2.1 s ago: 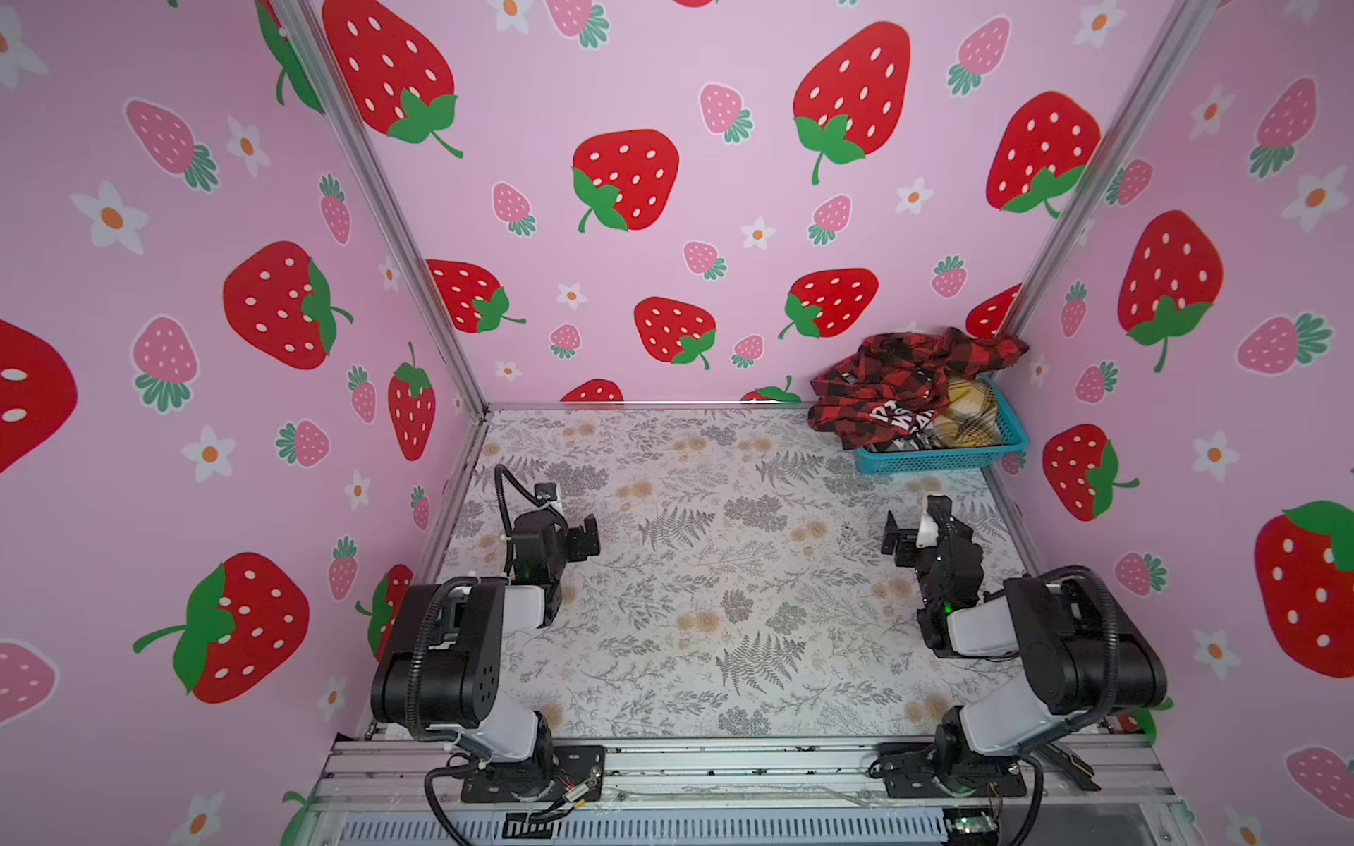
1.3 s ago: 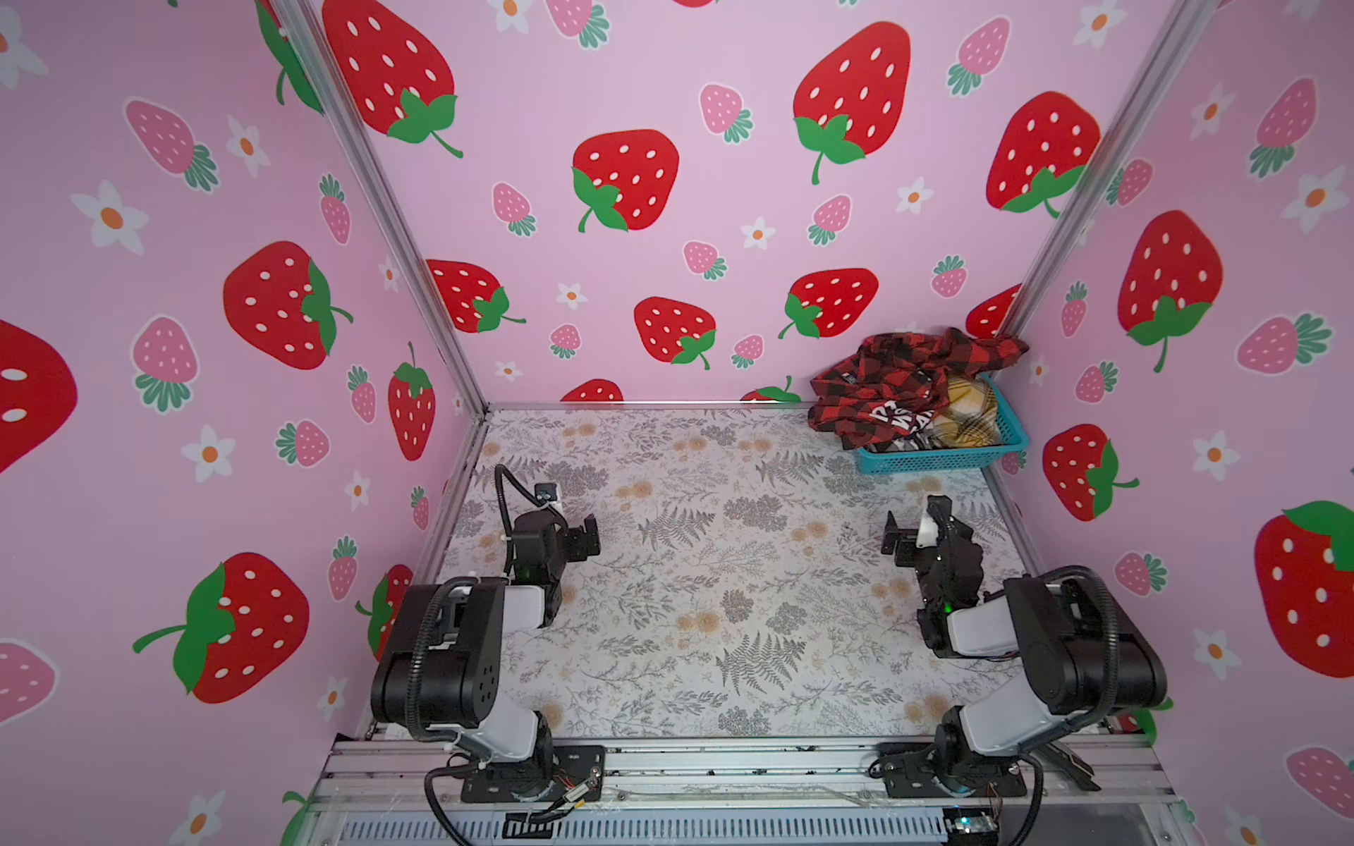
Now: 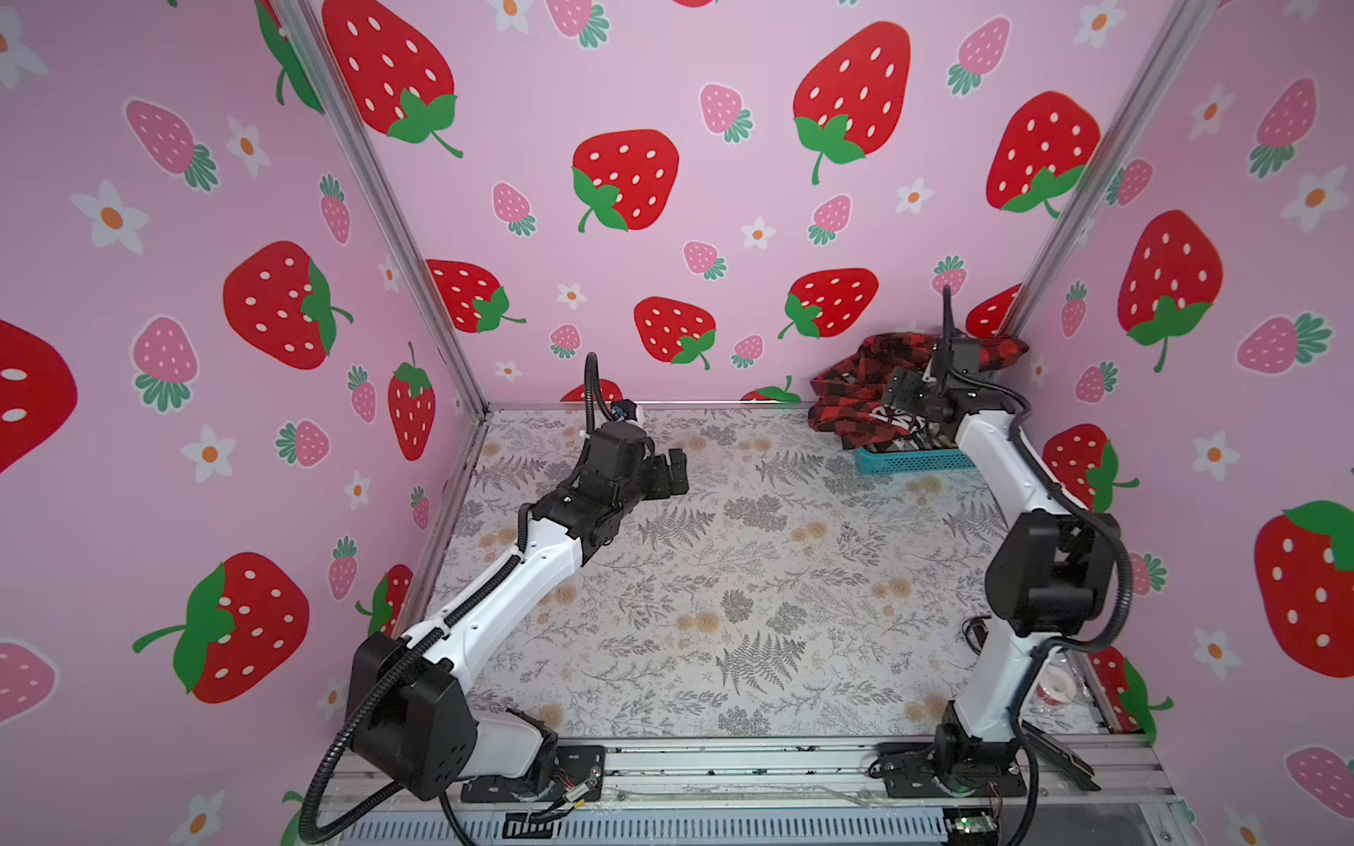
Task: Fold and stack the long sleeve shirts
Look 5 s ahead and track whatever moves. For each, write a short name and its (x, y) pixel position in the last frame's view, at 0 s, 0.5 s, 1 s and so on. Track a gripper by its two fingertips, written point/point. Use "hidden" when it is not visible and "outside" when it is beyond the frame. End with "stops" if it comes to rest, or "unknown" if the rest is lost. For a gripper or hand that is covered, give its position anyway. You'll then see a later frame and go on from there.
red and black plaid shirt: (897, 383) (897, 383) (899, 381) (912, 364) (721, 405) (709, 586) (709, 584) (709, 584) (711, 584) (689, 526) (645, 418)
robot's left gripper: (631, 461)/(683, 456) (628, 491)/(679, 485) (629, 497)/(678, 490) (626, 485)/(673, 474) (565, 494)/(607, 469) (565, 532)/(606, 506) (574, 579)/(619, 551) (577, 625)/(615, 590) (589, 590)/(602, 577) (555, 462)/(555, 462) (381, 353)/(382, 352)
robot's right gripper: (893, 382)/(934, 400) (844, 409)/(882, 414) (863, 414)/(865, 414) (859, 366)/(861, 367) (781, 296)/(782, 296) (805, 474)/(816, 477) (764, 484)/(813, 480) (720, 487)/(743, 479) (727, 505)/(732, 503) (734, 409)/(734, 409) (746, 341)/(746, 341)

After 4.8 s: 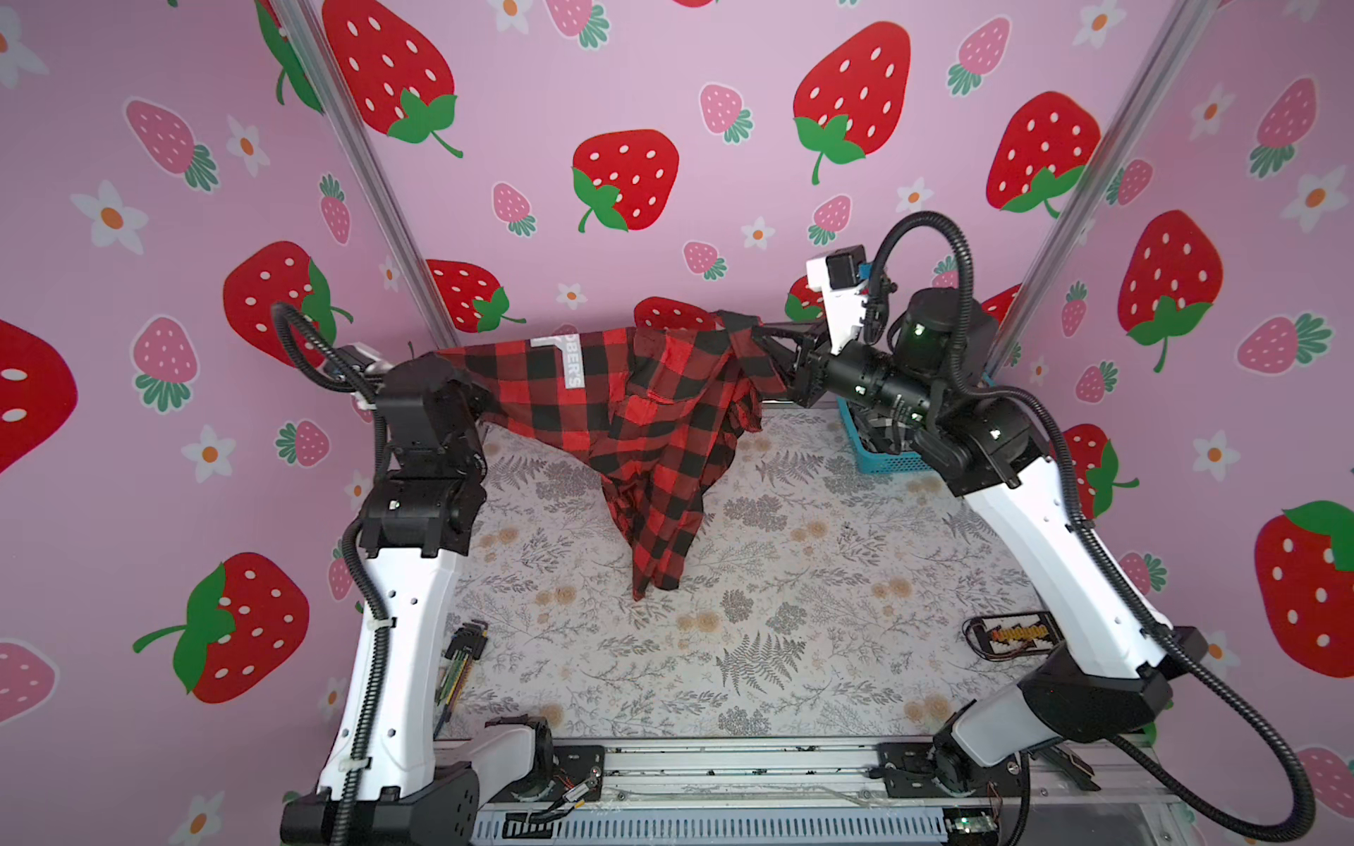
red and black plaid shirt: (643, 417) (647, 421) (630, 470) (694, 539) (702, 540) (710, 541) (690, 522) (675, 505) stops
robot's left gripper: (434, 374)/(435, 374) (350, 328)/(351, 328) (384, 268)/(384, 267) (579, 379)/(605, 353) (559, 518)/(598, 482) (588, 629)/(618, 594) (569, 557)/(570, 557) (504, 508)/(537, 473) (537, 659)/(569, 612) (546, 639)/(567, 595) (546, 627)/(562, 581)
robot's right gripper: (751, 333)/(751, 333) (790, 335)/(790, 334) (781, 321)/(781, 320) (796, 397)/(815, 407) (763, 501)/(800, 499) (780, 622)/(815, 618) (779, 622)/(779, 622) (727, 577)/(756, 575) (760, 636)/(803, 620) (743, 602)/(787, 591) (719, 594)/(755, 592)

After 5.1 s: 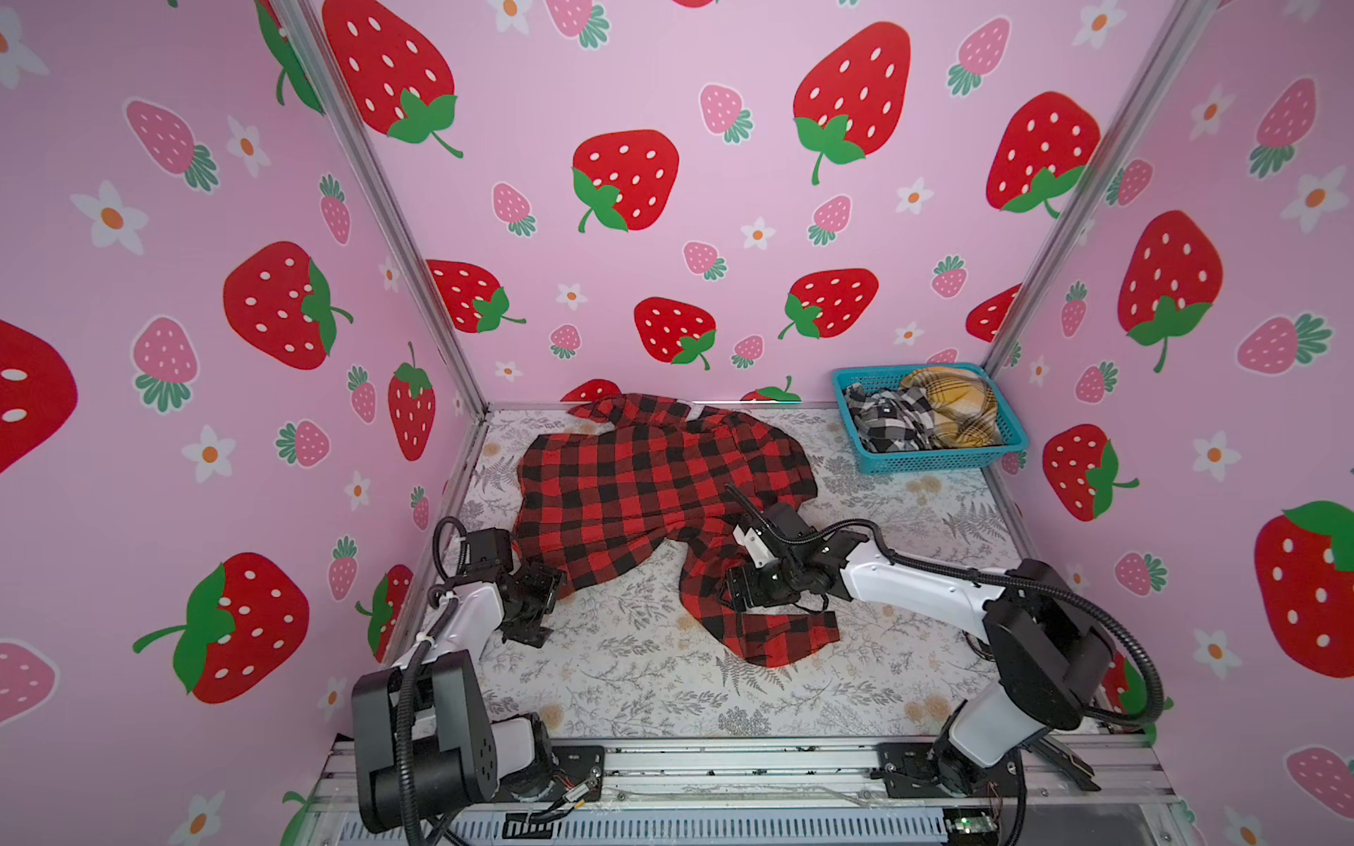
red and black plaid shirt: (675, 501) (679, 501) (685, 519) (688, 527) (688, 527) (709, 510) (713, 510) (713, 510) (711, 511) (702, 516) (700, 535)
robot's left gripper: (549, 626)/(564, 584) (559, 605)/(559, 605) (562, 614)/(562, 614) (545, 620)/(559, 589) (558, 507)/(566, 493) (617, 457)/(626, 446) (528, 518)/(545, 486) (574, 619)/(585, 590) (578, 589)/(580, 584) (560, 606)/(560, 606) (571, 650)/(571, 650)
robot's right gripper: (718, 598)/(752, 597) (785, 593)/(786, 593) (848, 639)/(848, 639) (838, 640)/(838, 640) (841, 647)/(841, 647) (843, 668)/(844, 668) (824, 647)/(824, 647) (825, 640)/(825, 640) (825, 634)/(825, 634) (838, 622)/(838, 622) (849, 659)/(849, 659)

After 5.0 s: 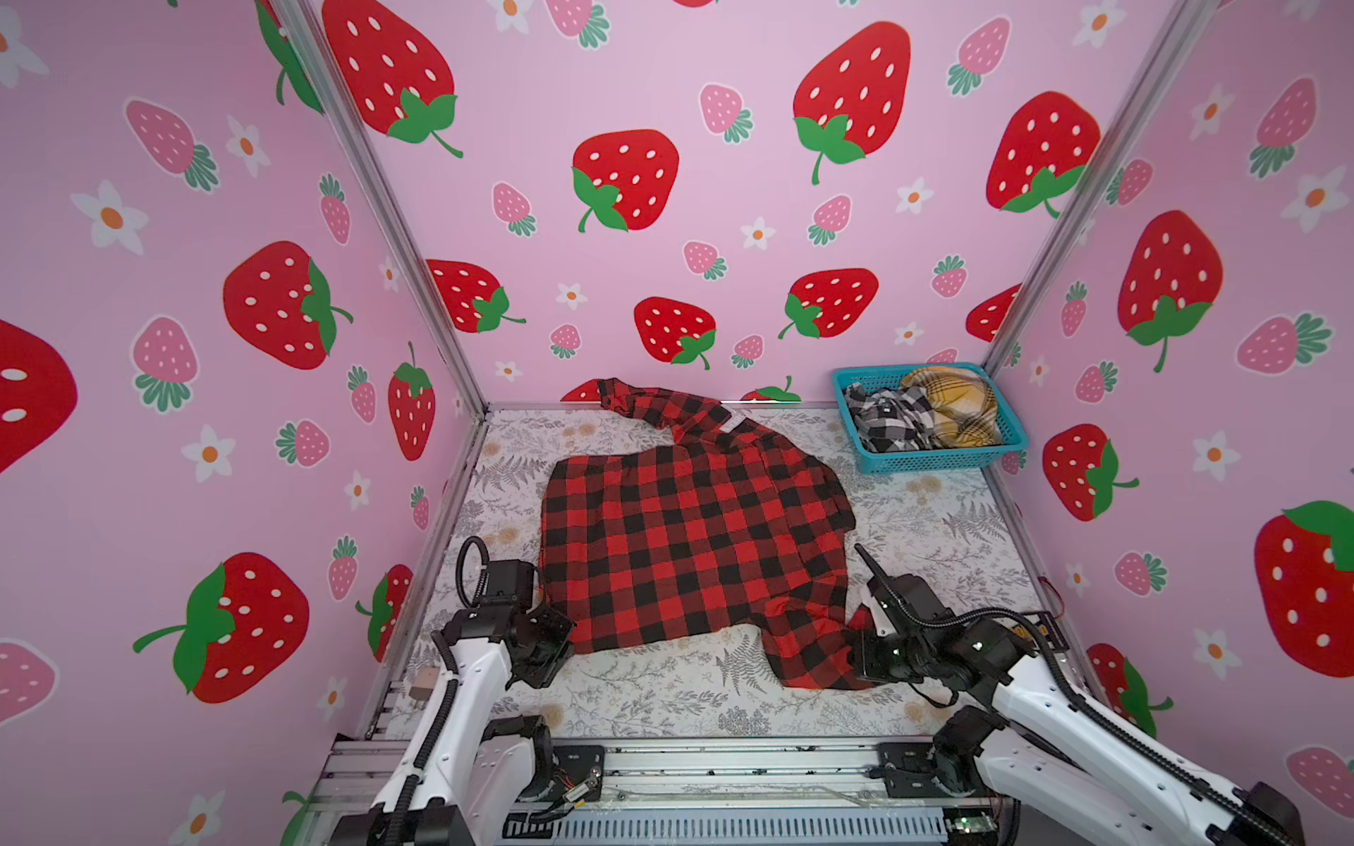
red and black plaid shirt: (700, 535) (696, 508) (692, 500) (690, 495) stops
robot's left gripper: (571, 650)/(571, 650) (555, 569)/(555, 569) (563, 529)/(568, 518) (563, 530)/(580, 505) (569, 550)/(587, 525) (587, 563)/(588, 562) (580, 614)/(580, 614) (589, 548)/(589, 548) (611, 520)/(611, 520) (620, 533)/(639, 510) (632, 540)/(654, 509)
robot's right gripper: (849, 659)/(849, 659) (816, 527)/(816, 527) (787, 459)/(795, 462) (802, 493)/(834, 499) (793, 538)/(820, 536) (806, 547)/(807, 547) (826, 602)/(837, 602) (812, 615)/(837, 614) (782, 544)/(783, 543) (739, 502)/(739, 502) (680, 482)/(685, 487)

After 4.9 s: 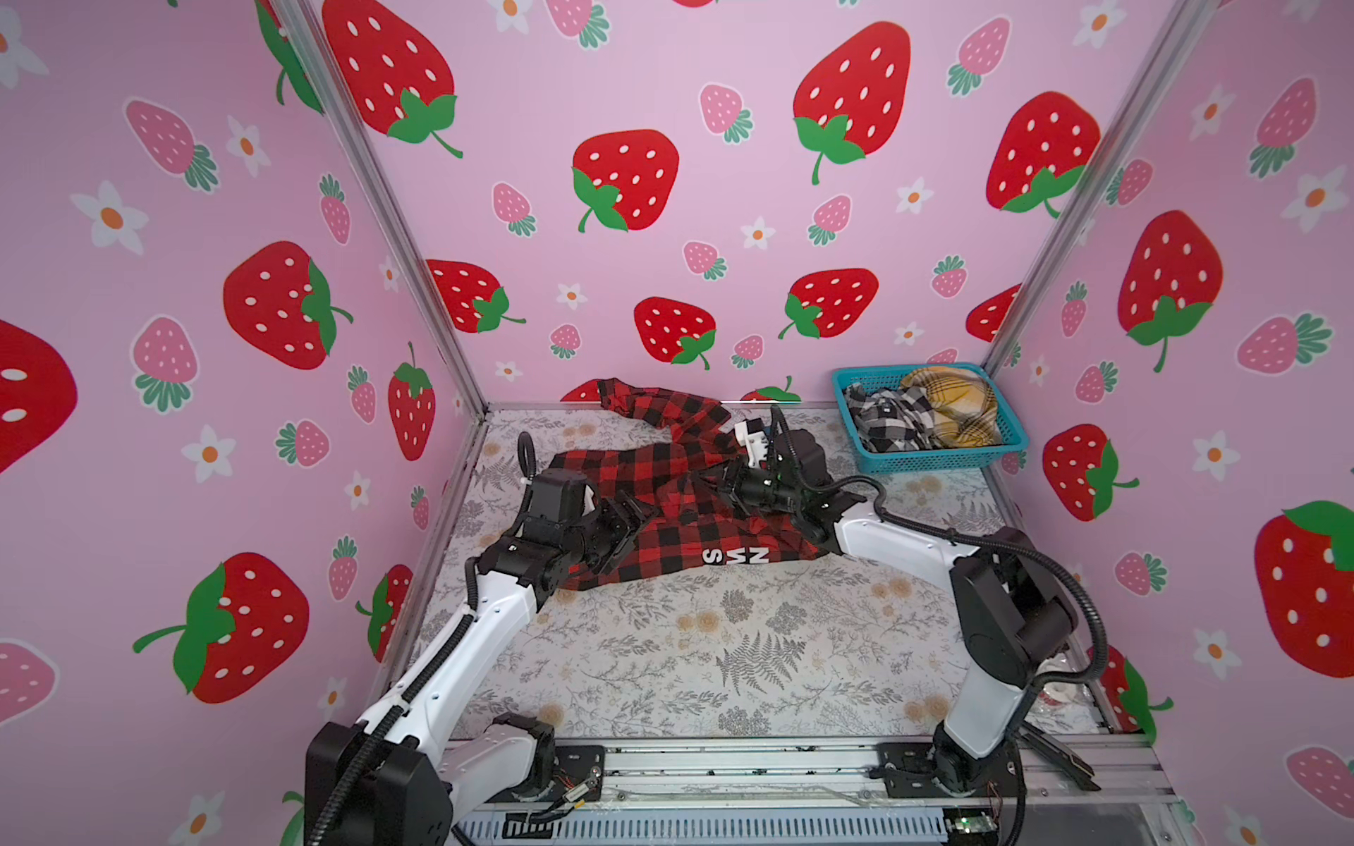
robot's left gripper: (633, 539)/(655, 509) (647, 567)/(668, 532) (666, 554)/(679, 524) (673, 545)/(674, 542) (644, 466)/(644, 466) (629, 475)/(629, 475) (599, 500)/(600, 499) (577, 530)/(577, 530) (565, 549)/(565, 549) (537, 545)/(552, 532) (579, 548)/(584, 543)
robot's right gripper: (689, 477)/(690, 478) (730, 539)/(752, 552) (753, 541)/(769, 549) (754, 535)/(772, 545) (749, 514)/(774, 537) (742, 521)/(760, 553) (783, 526)/(789, 538) (790, 547)/(790, 547) (787, 547)/(787, 547) (795, 524)/(810, 535) (787, 528)/(798, 532)

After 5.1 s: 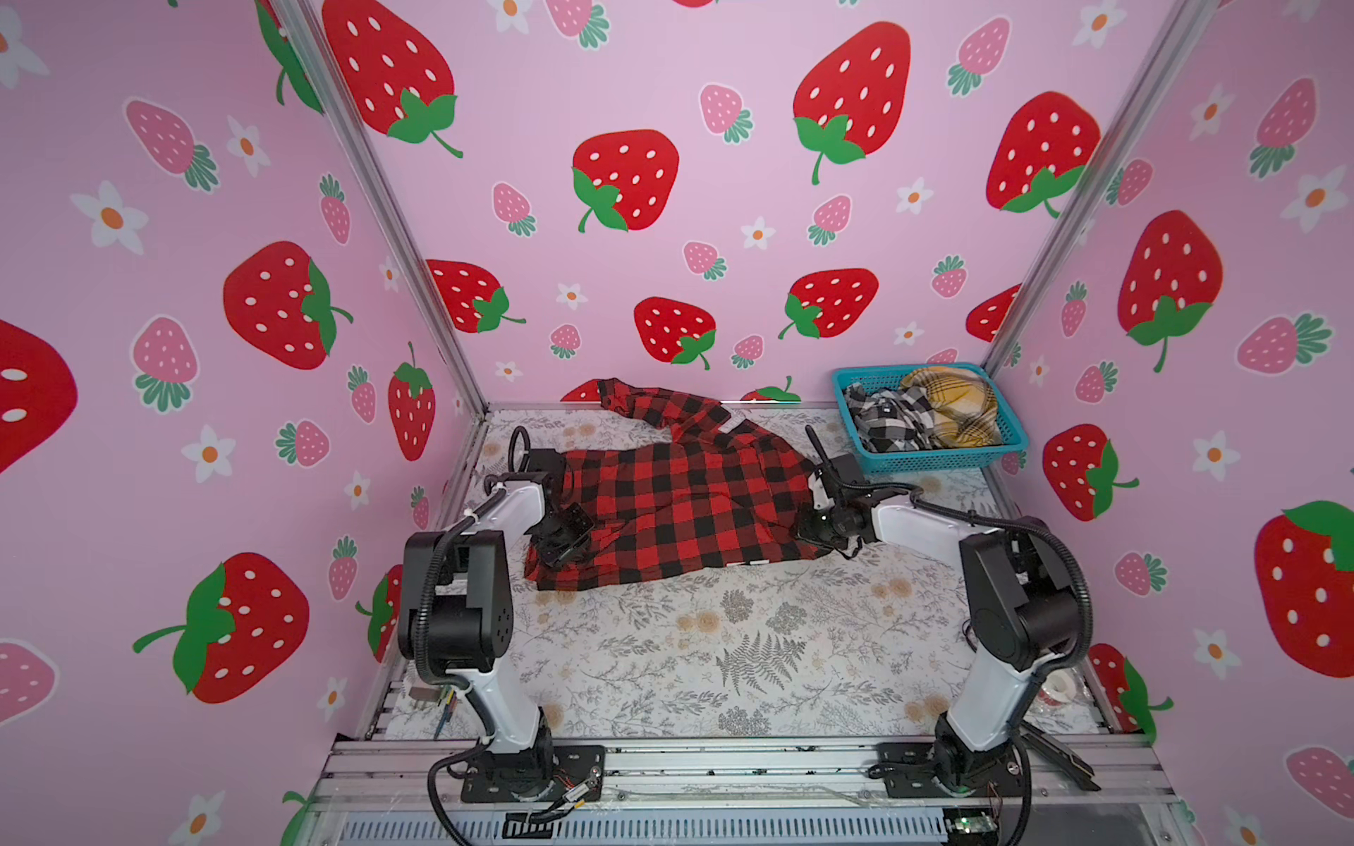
red and black plaid shirt: (681, 497) (688, 522) (696, 548) stops
robot's left gripper: (582, 552)/(586, 548) (589, 595)/(590, 594) (561, 518)/(587, 498) (549, 493)/(570, 478) (562, 499)/(572, 491) (567, 496)/(567, 496) stops
robot's right gripper: (789, 532)/(798, 536) (807, 591)/(811, 593) (810, 524)/(836, 533) (789, 476)/(816, 483) (788, 472)/(814, 480) (777, 466)/(804, 470) (773, 475)/(800, 475) (766, 469)/(773, 468) (770, 475)/(785, 473) (751, 465)/(779, 463) (760, 465)/(770, 464)

